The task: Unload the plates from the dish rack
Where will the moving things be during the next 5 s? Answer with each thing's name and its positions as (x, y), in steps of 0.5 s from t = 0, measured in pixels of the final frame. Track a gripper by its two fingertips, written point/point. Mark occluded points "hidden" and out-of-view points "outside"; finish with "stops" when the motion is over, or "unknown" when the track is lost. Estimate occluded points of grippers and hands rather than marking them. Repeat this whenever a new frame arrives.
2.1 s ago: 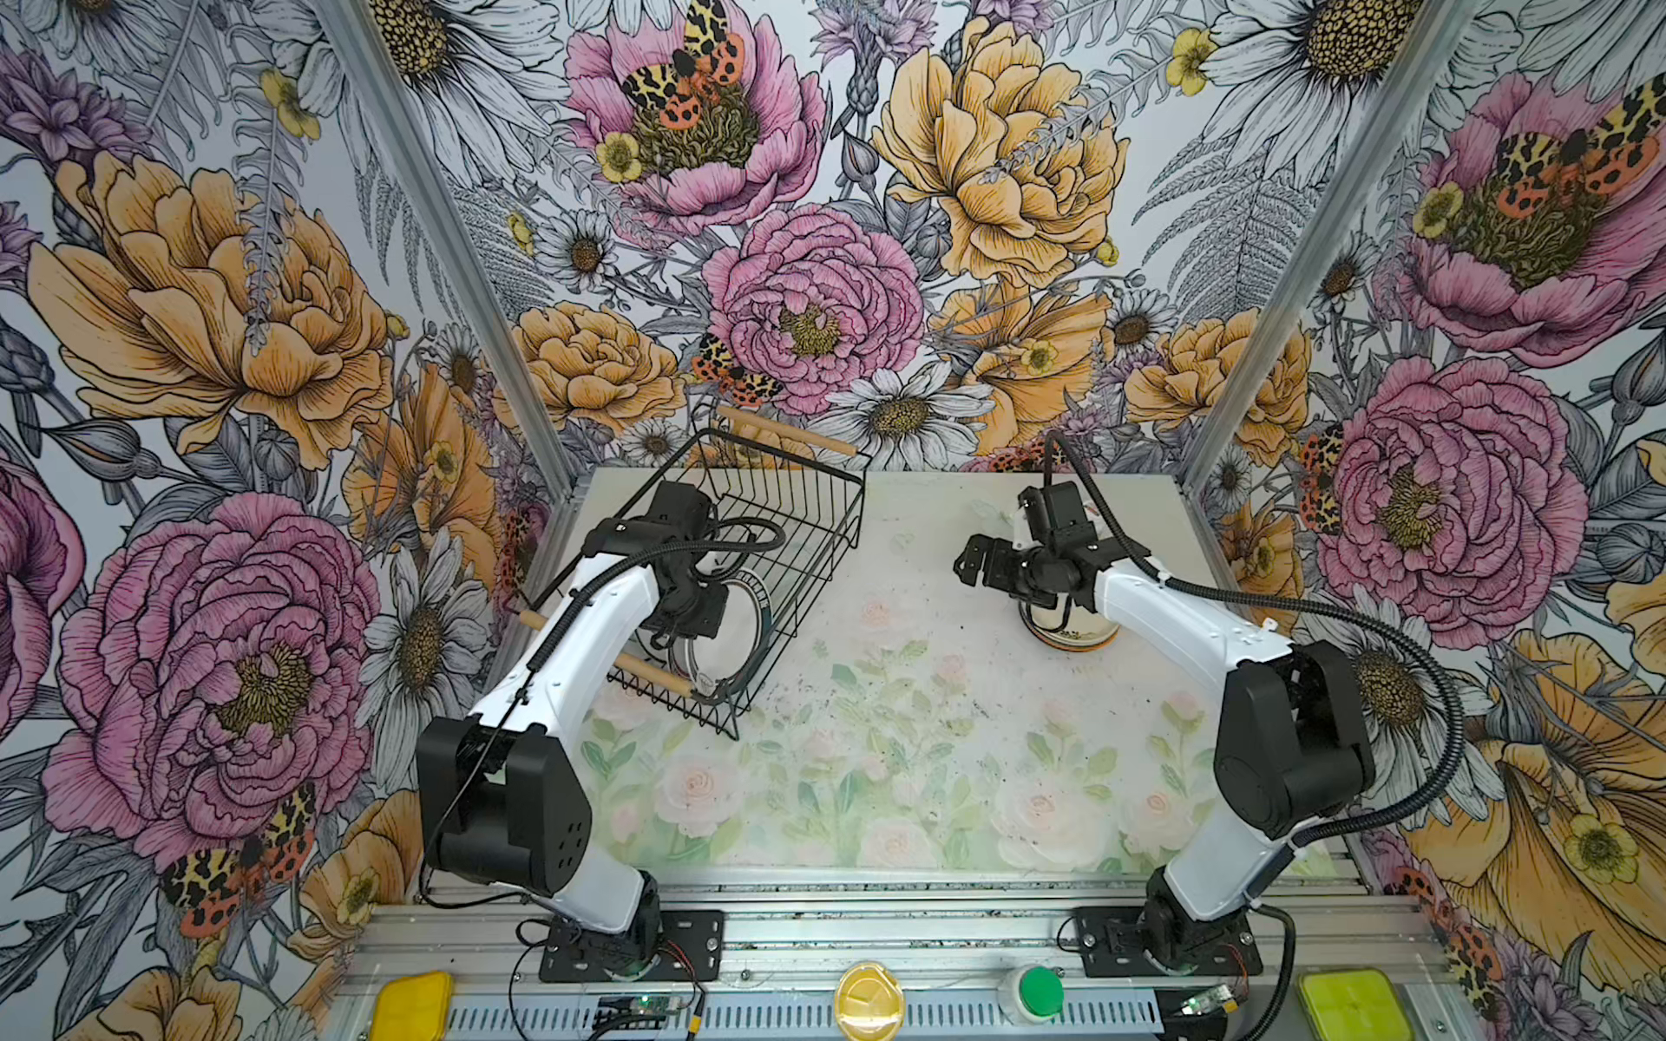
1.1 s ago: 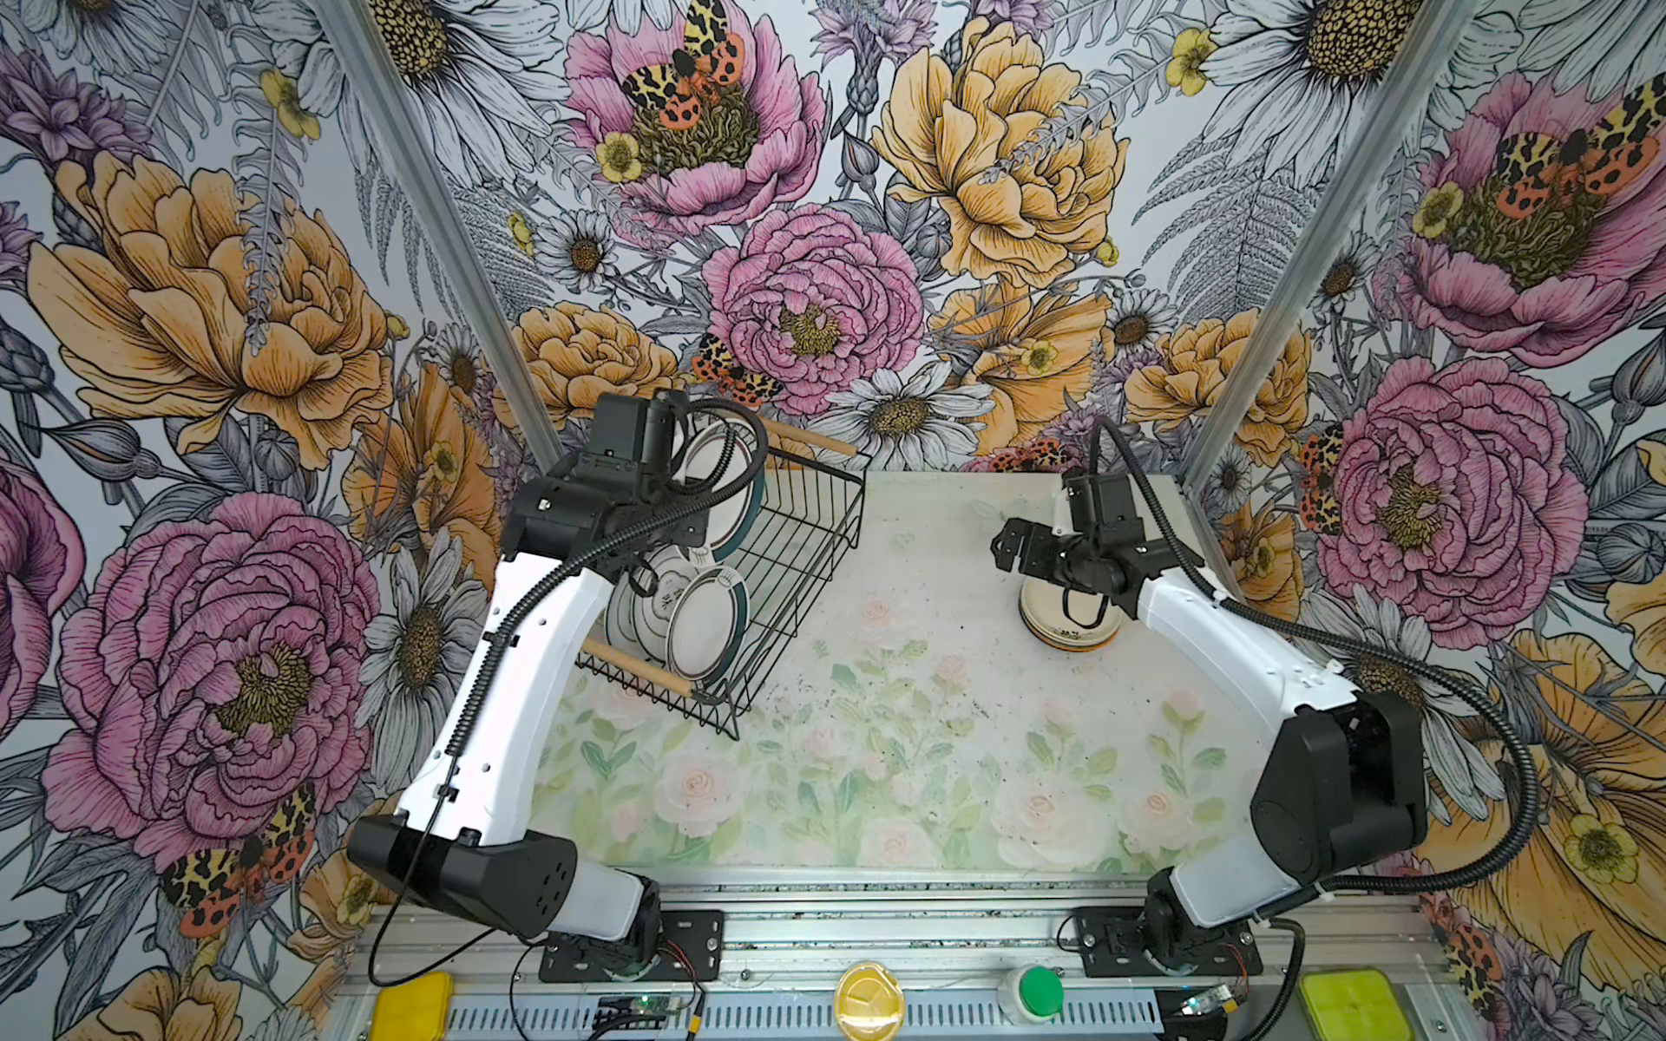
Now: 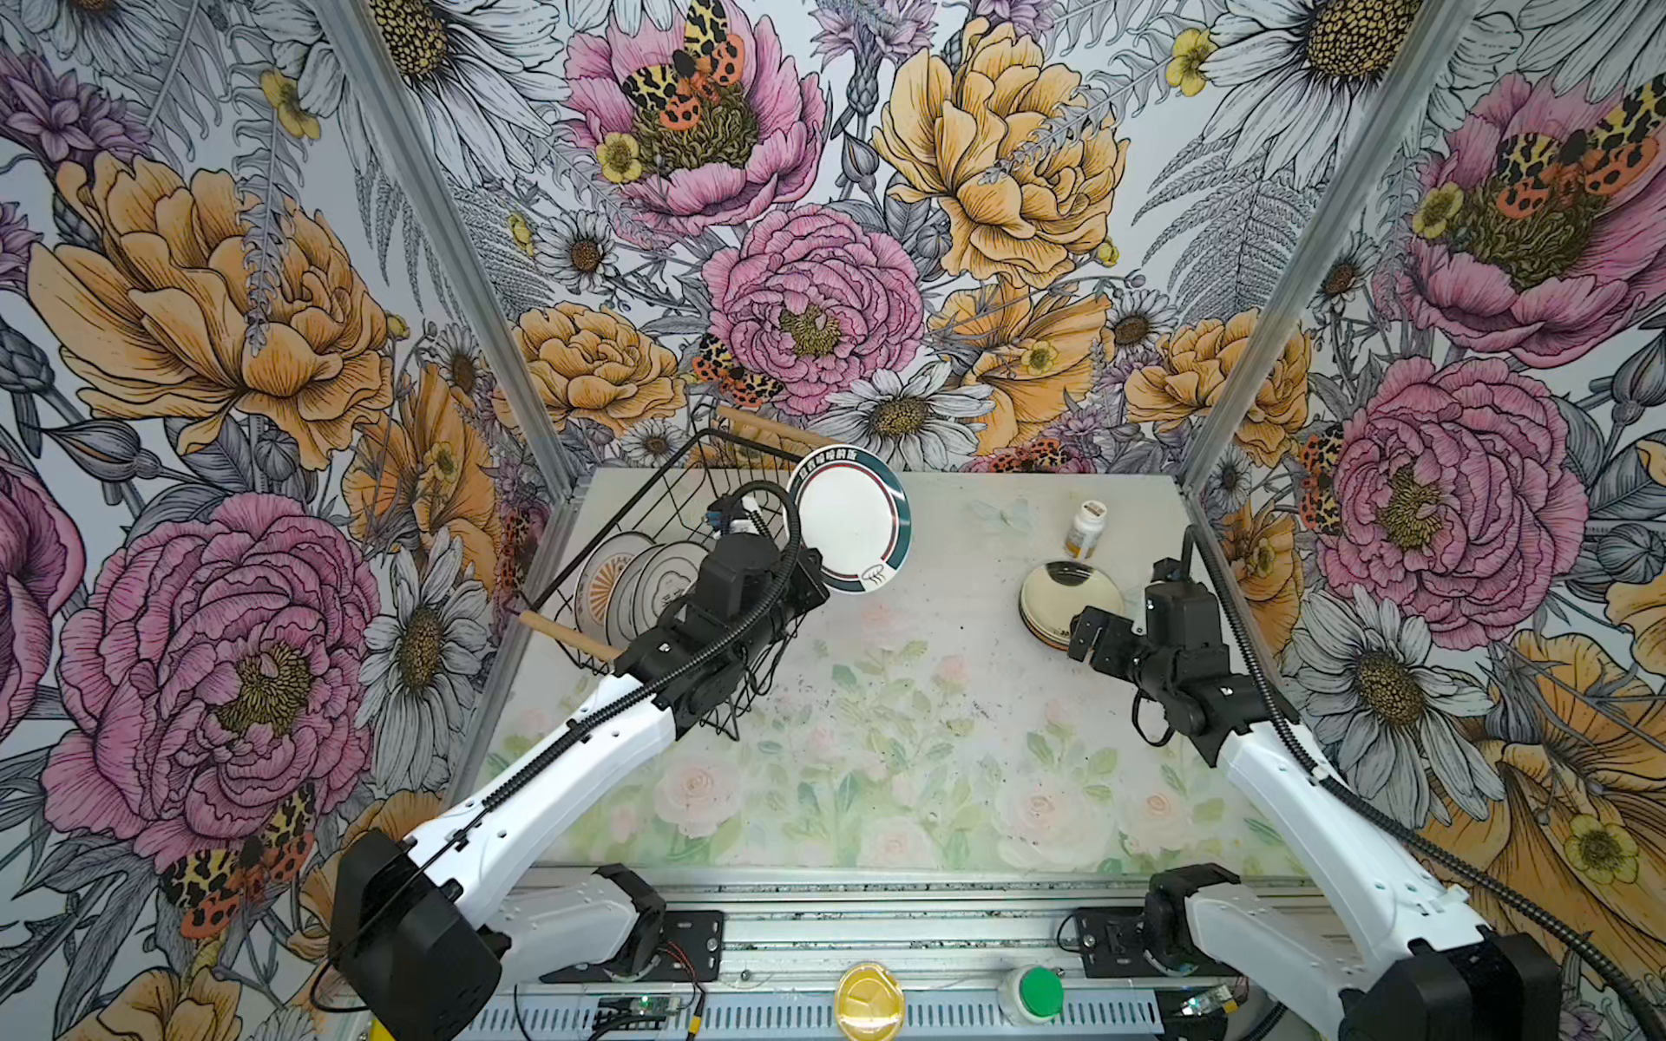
plate with green lettered rim: (846, 518) (919, 573) (947, 580) (975, 587) (998, 590) (1005, 573) (1017, 539) (1019, 501) (979, 552) (942, 575) (940, 583)
left gripper: (810, 565)/(817, 575) (882, 604)/(888, 614) (908, 608)/(913, 619) (934, 613)/(938, 623) (958, 615)/(960, 626) (972, 606)/(972, 621) (979, 593)/(974, 614) (834, 569)/(839, 603) (703, 575)/(724, 604) stops
right gripper: (1080, 614)/(1070, 645) (1031, 645)/(1046, 682) (1026, 632)/(1039, 662) (1022, 619)/(1032, 643) (1019, 606)/(1026, 623) (1024, 590)/(1030, 604) (1036, 556)/(1041, 566) (1038, 515)/(1041, 527) (997, 557)/(997, 570) (961, 580)/(961, 591) (955, 588)/(958, 596)

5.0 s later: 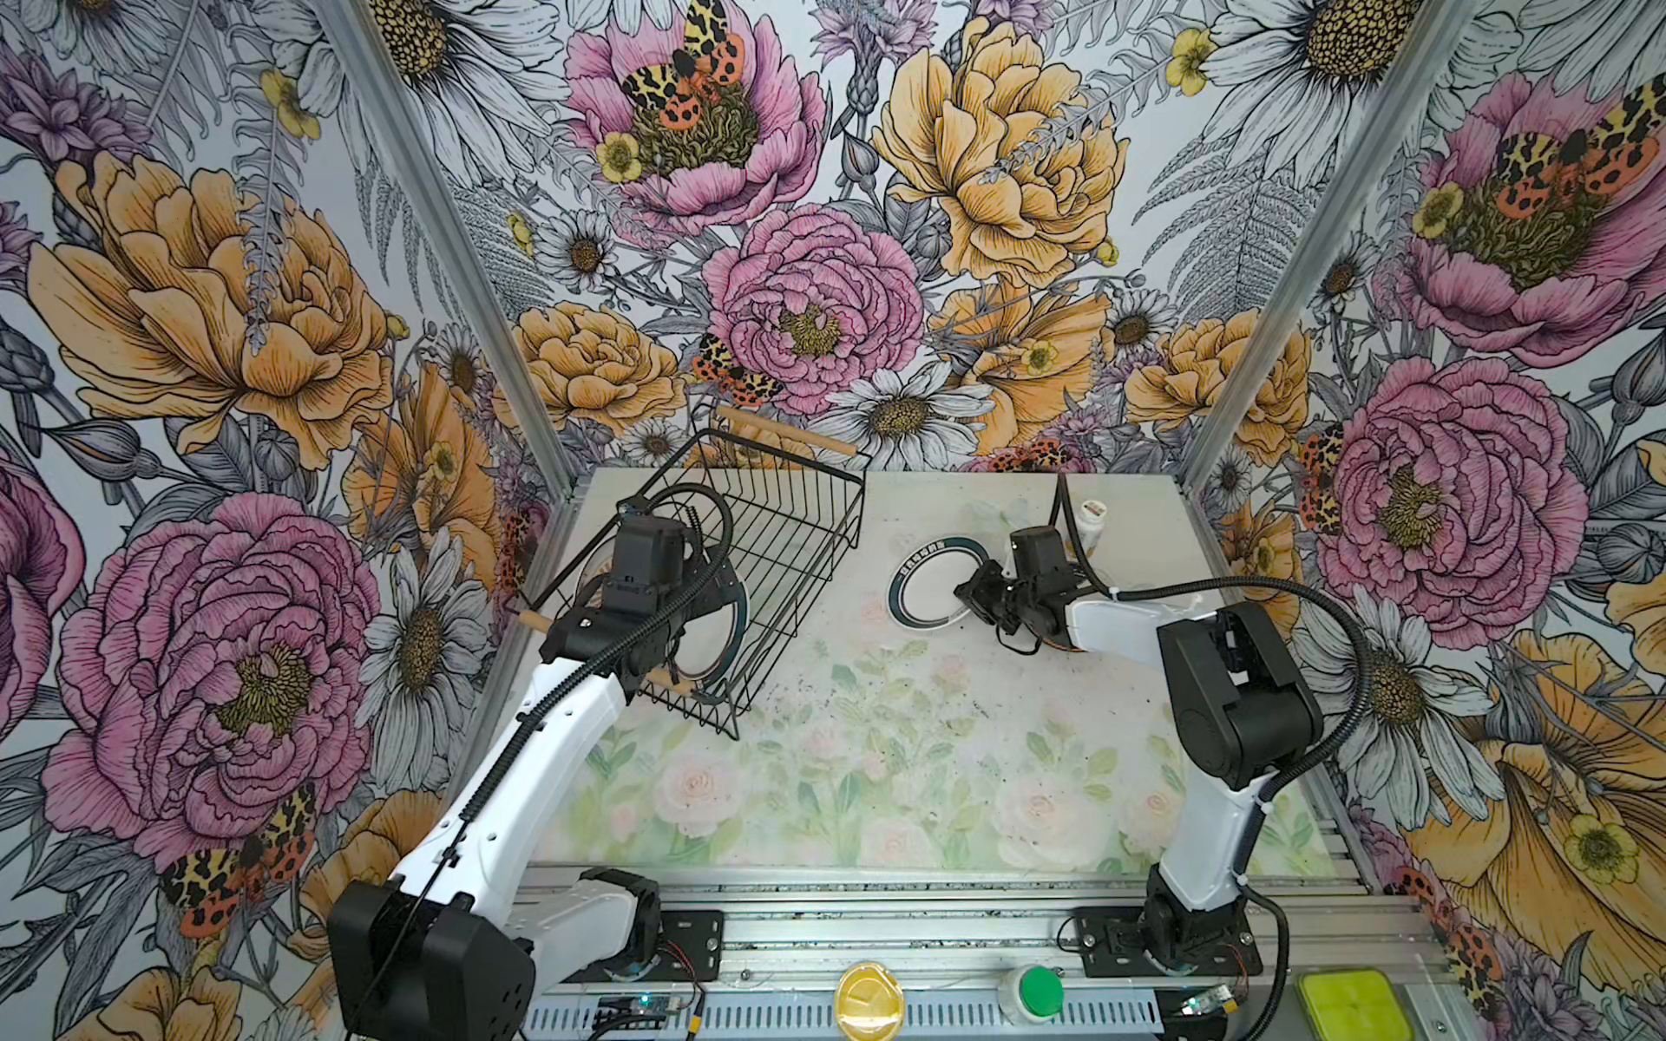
left gripper: (711, 578)/(737, 601) (709, 578)/(737, 599) (708, 578)/(737, 599) (708, 580)/(737, 601) (706, 589)/(735, 607) (700, 596)/(729, 610) (693, 603)/(722, 613) (687, 609)/(713, 617) (687, 610)/(709, 616) stops
right gripper: (955, 588)/(958, 596) (950, 588)/(953, 598) (947, 588)/(950, 600) (943, 592)/(952, 610) (949, 598)/(961, 618) (953, 604)/(966, 625) stops

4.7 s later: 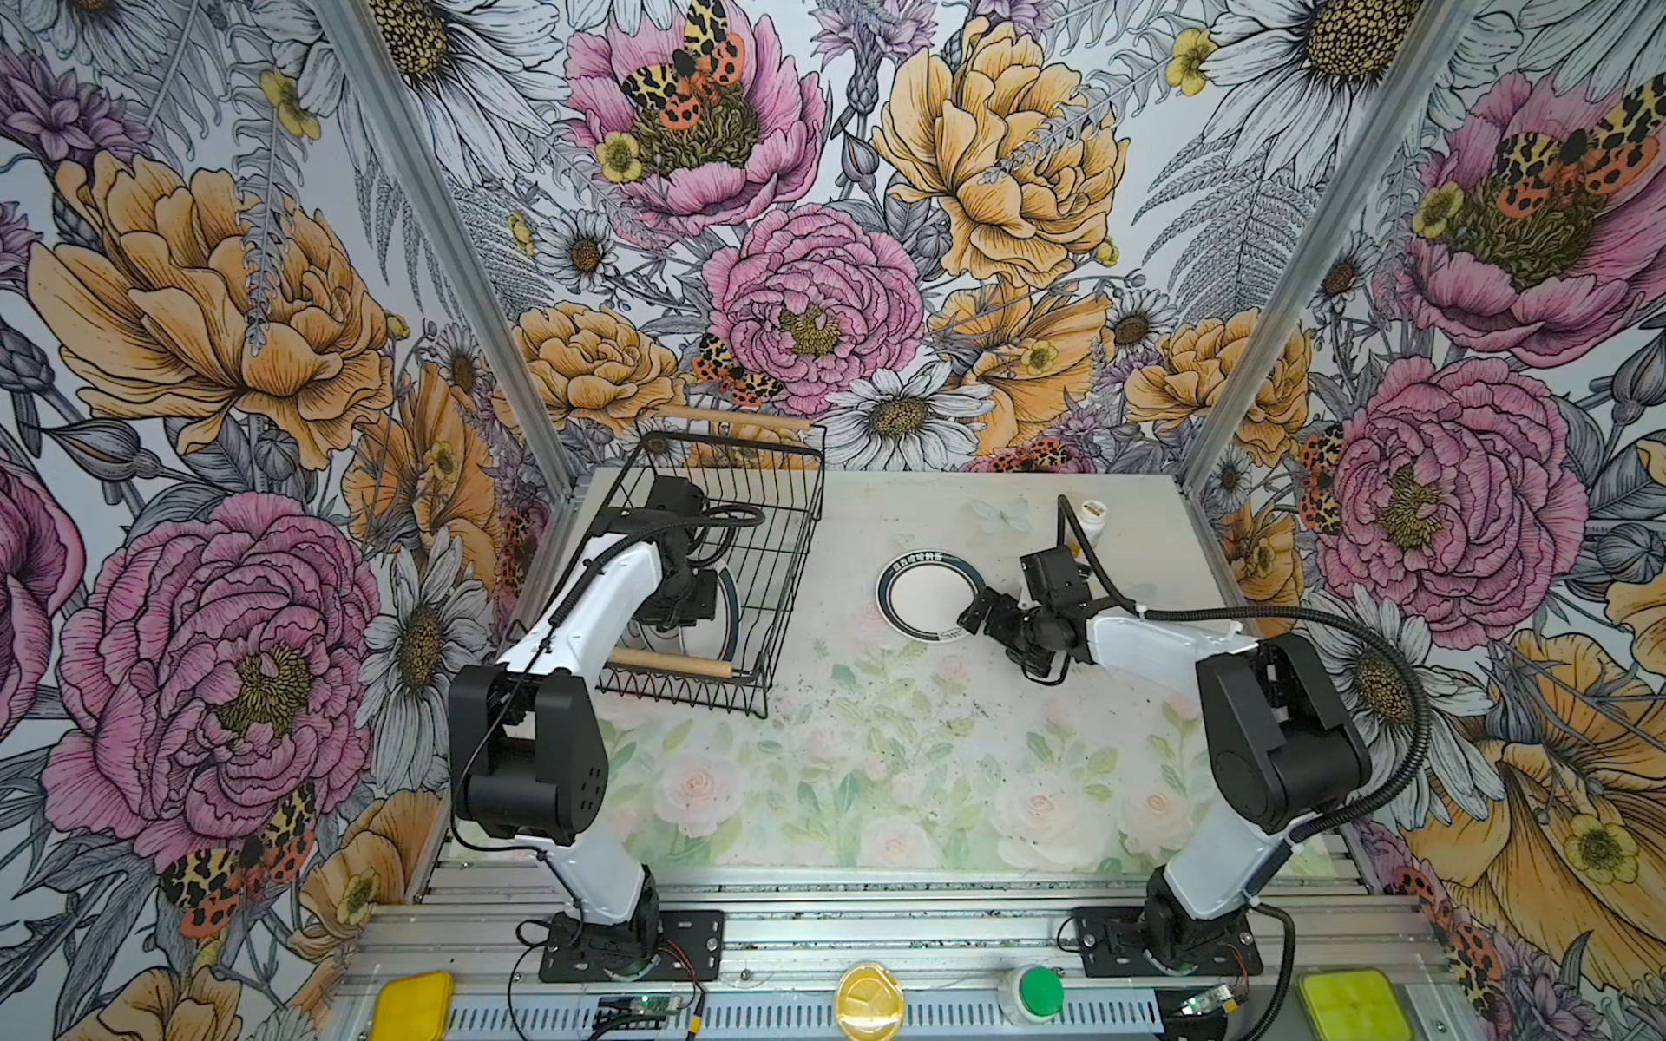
plate with green and red rim: (705, 617) (695, 604) (682, 487) (727, 476) (794, 502) (901, 534) (953, 548) (979, 547) (990, 543) (997, 542) (1035, 458)
left gripper: (687, 612)/(703, 614) (678, 603)/(694, 606) (664, 505)/(677, 507) (702, 506)/(713, 514) (768, 536)/(776, 547) (875, 555)/(879, 565) (929, 566)/(929, 576) (956, 567)/(956, 576) (971, 565)/(970, 573) (985, 559)/(979, 573) (959, 528)/(947, 553)
right gripper: (961, 614)/(974, 635) (963, 606)/(971, 629) (989, 583)/(992, 612) (1009, 579)/(1015, 611) (1015, 588)/(1026, 622) (1000, 588)/(1021, 622) (993, 565)/(1014, 599) (996, 557)/(1013, 587) (1001, 560)/(1013, 580) (1005, 565)/(1013, 577) (1045, 482)/(1051, 492)

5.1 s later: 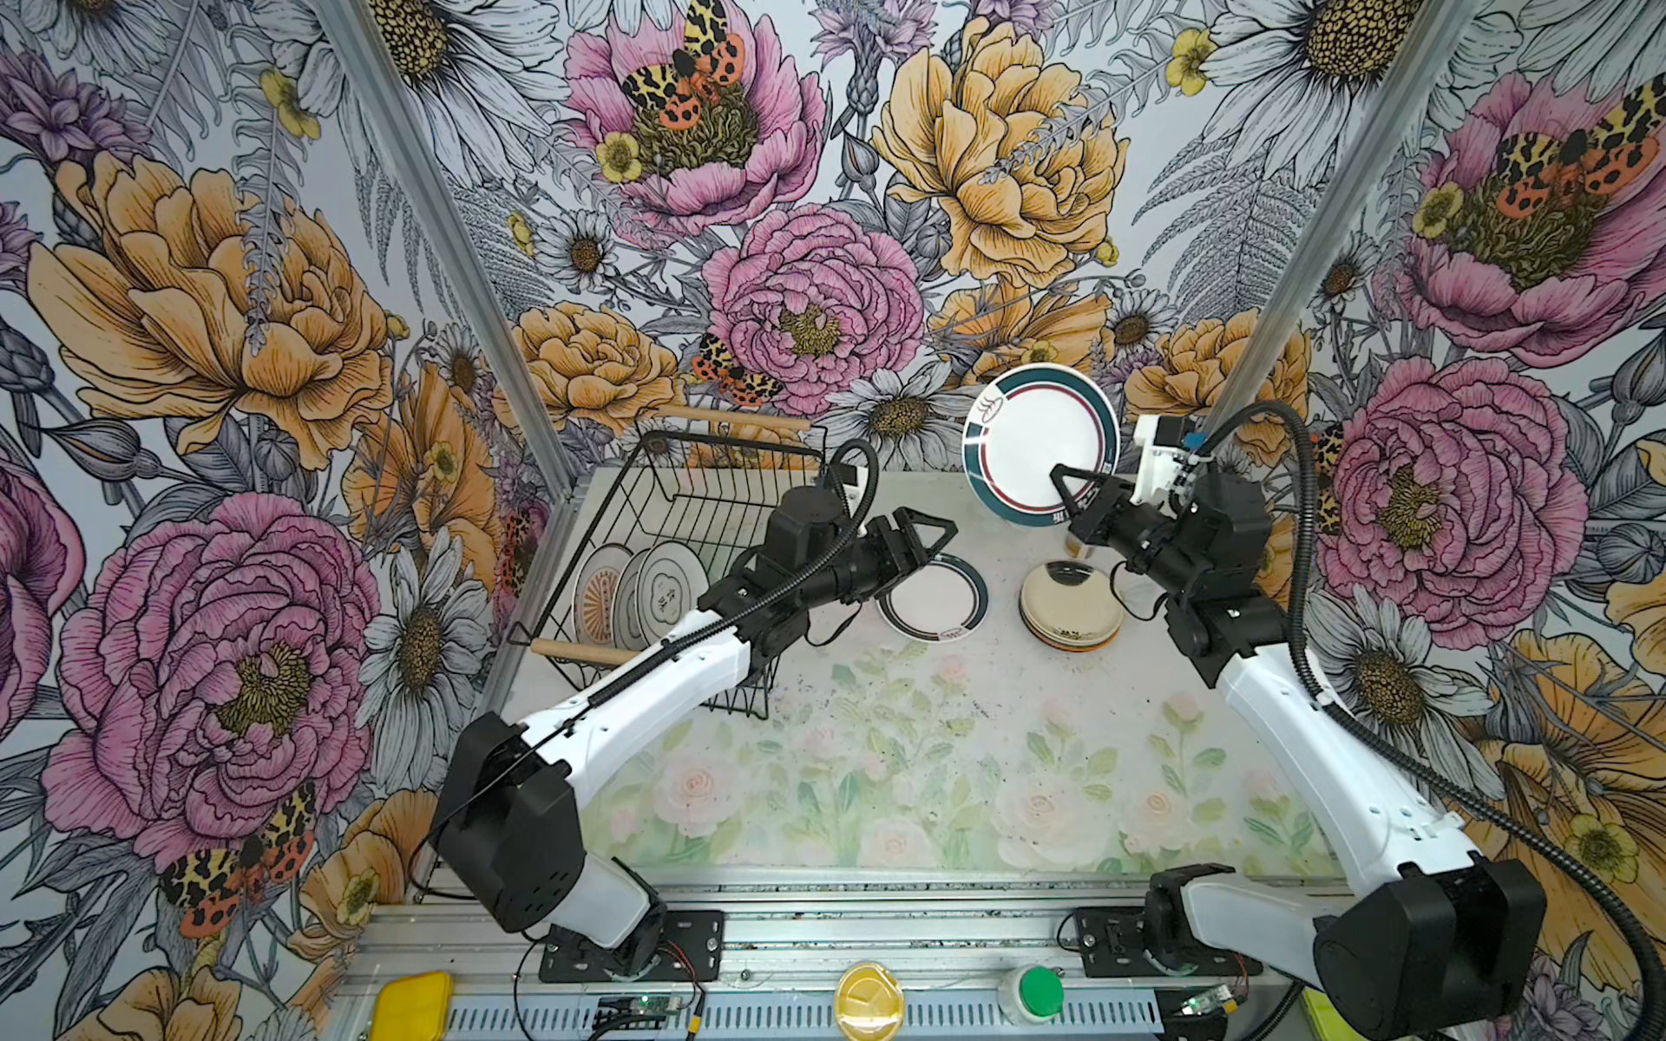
plate with green and red rim: (1041, 445) (1063, 493) (1052, 547) (993, 576) (957, 590) (947, 592) (942, 593) stops
left gripper: (955, 523)/(942, 549) (796, 556)/(805, 579) (688, 580)/(713, 601) stops
right gripper: (1052, 468)/(1057, 479) (1064, 525)/(1069, 535) (1051, 573)/(1054, 583) (1000, 593)/(1002, 601) (969, 601)/(972, 610) (956, 598)/(960, 609) (947, 596)/(953, 607) (942, 597)/(950, 609) (936, 598)/(946, 611) (942, 594)/(947, 614) (952, 582)/(946, 611)

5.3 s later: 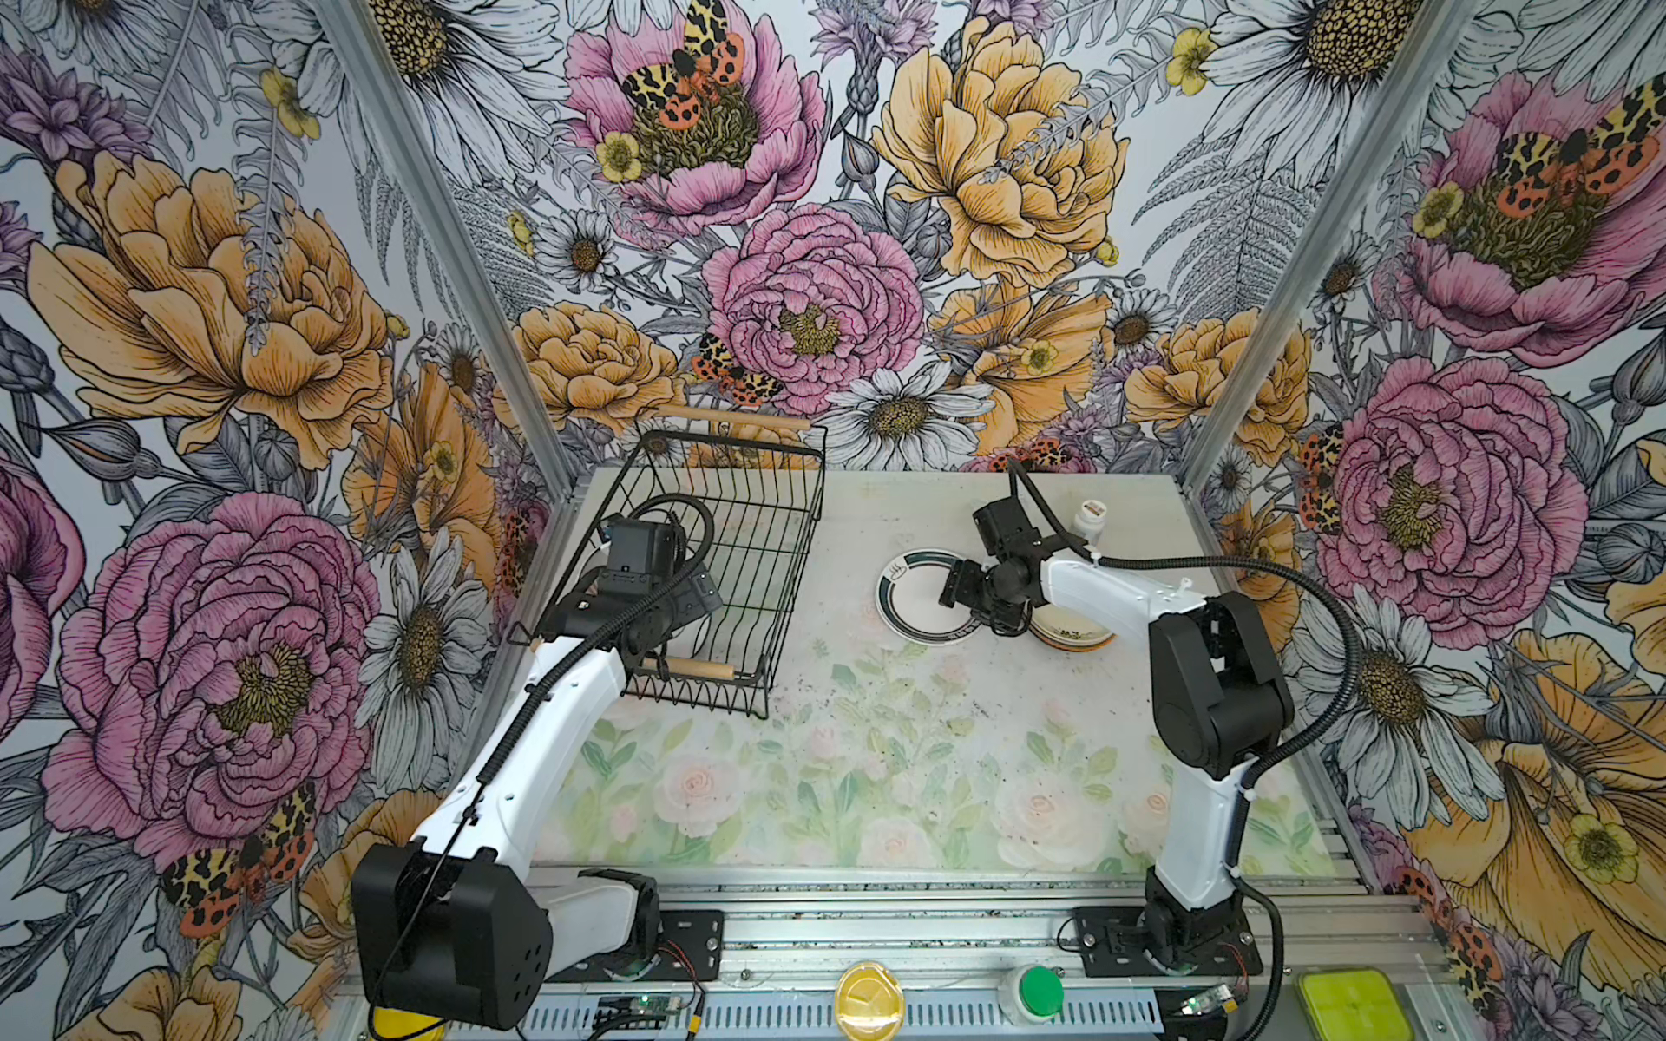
white plate with central characters: (669, 599) (669, 599) (669, 599) (669, 599) (669, 599) (669, 599) (669, 599) (673, 601) (679, 604) (680, 594) (679, 531)
left gripper: (685, 591)/(716, 606) (680, 595)/(711, 608) (676, 601)/(707, 611) (672, 604)/(703, 612) (669, 605)/(698, 612) (665, 606)/(694, 612) (667, 606)/(691, 612) (670, 607)/(688, 612) (672, 610)/(685, 613) (670, 604)/(683, 607) (660, 558)/(673, 561)
right gripper: (950, 575)/(942, 604) (947, 573)/(939, 602) (947, 565)/(938, 596) (952, 562)/(941, 593) (959, 562)/(948, 593) (966, 562)/(955, 593) (973, 565)/(961, 595) (979, 566)/(966, 596) (984, 564)/(971, 595) (986, 561)/(973, 592) (1001, 555)/(988, 585)

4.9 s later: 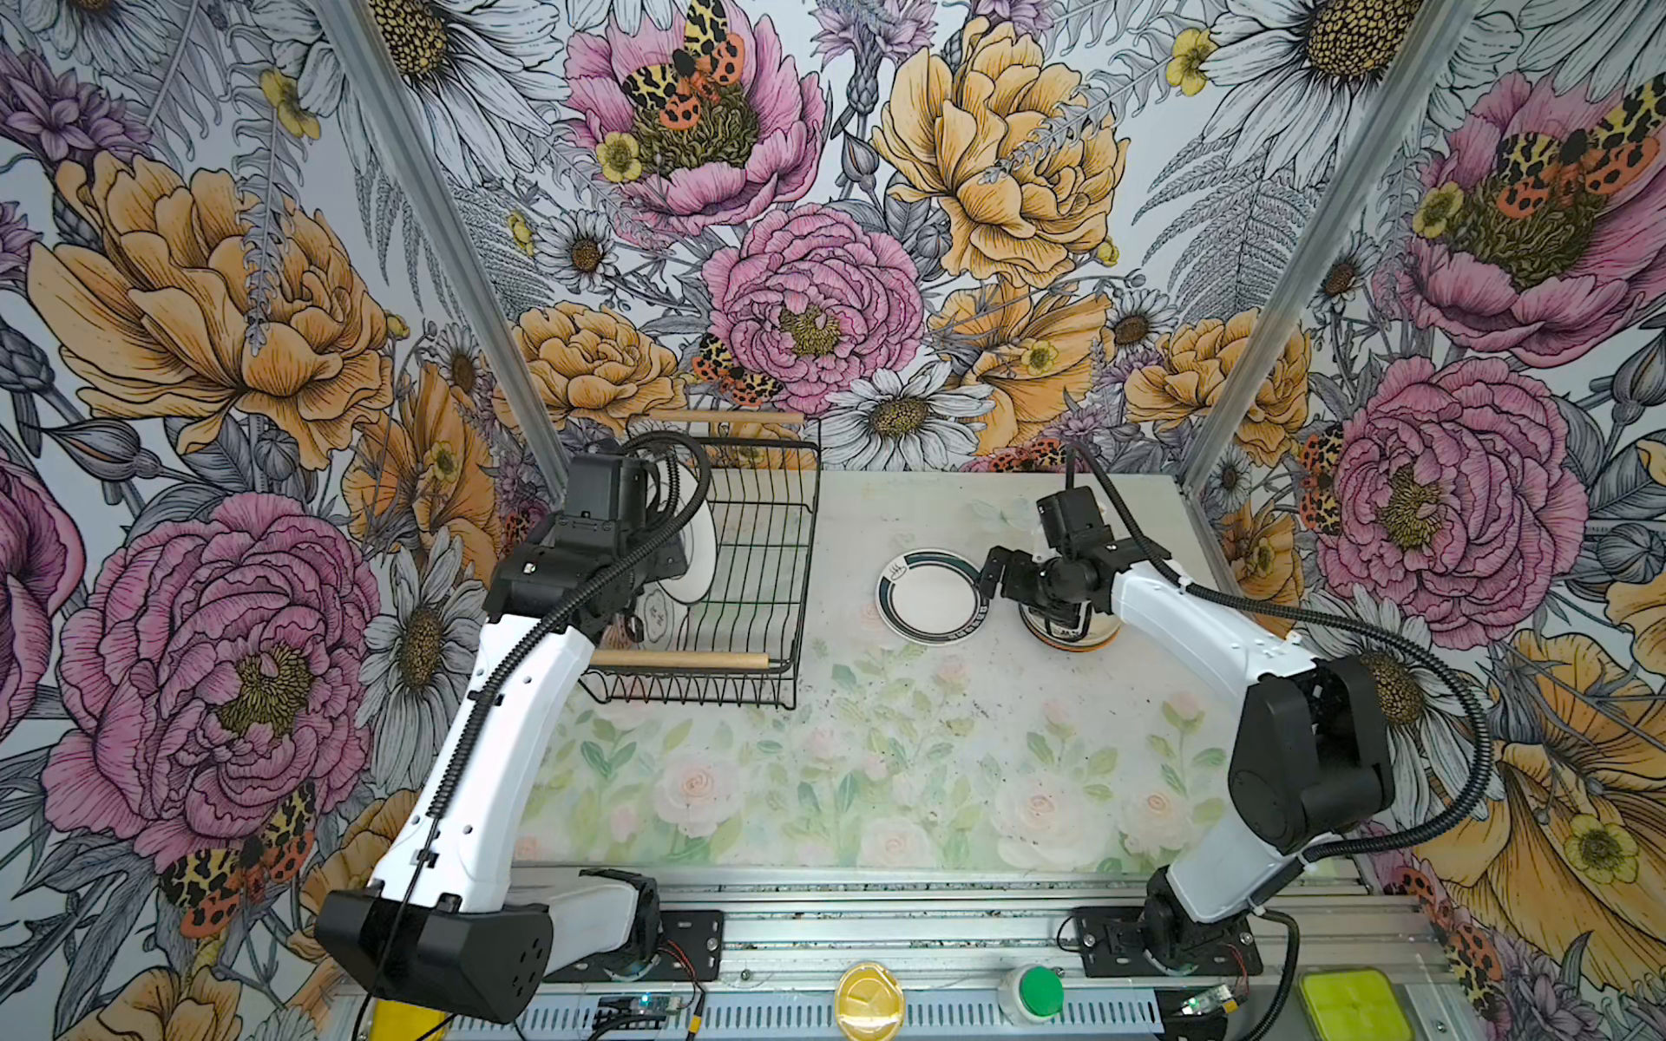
white plate with central characters: (682, 544) (715, 511) (846, 539) (936, 553) (970, 551) (994, 541) (1015, 536) (1018, 534) (1082, 444) (1103, 503) (1049, 575)
left gripper: (664, 565)/(677, 567) (692, 546)/(703, 552) (815, 560)/(820, 570) (905, 567)/(907, 578) (941, 564)/(941, 574) (963, 554)/(963, 565) (984, 549)/(984, 560) (1010, 557)/(1000, 578) (930, 556)/(922, 585) (750, 567)/(765, 603) (679, 588)/(700, 614)
right gripper: (992, 557)/(979, 588) (1022, 559)/(1015, 588) (1018, 588)/(1031, 619) (994, 577)/(1017, 609) (998, 560)/(1017, 592) (1007, 560)/(1023, 588) (1026, 560)/(1033, 573) (1033, 554)/(1041, 567) (1098, 473)/(1103, 486) (1111, 537)/(1114, 549) (1065, 596)/(1070, 606)

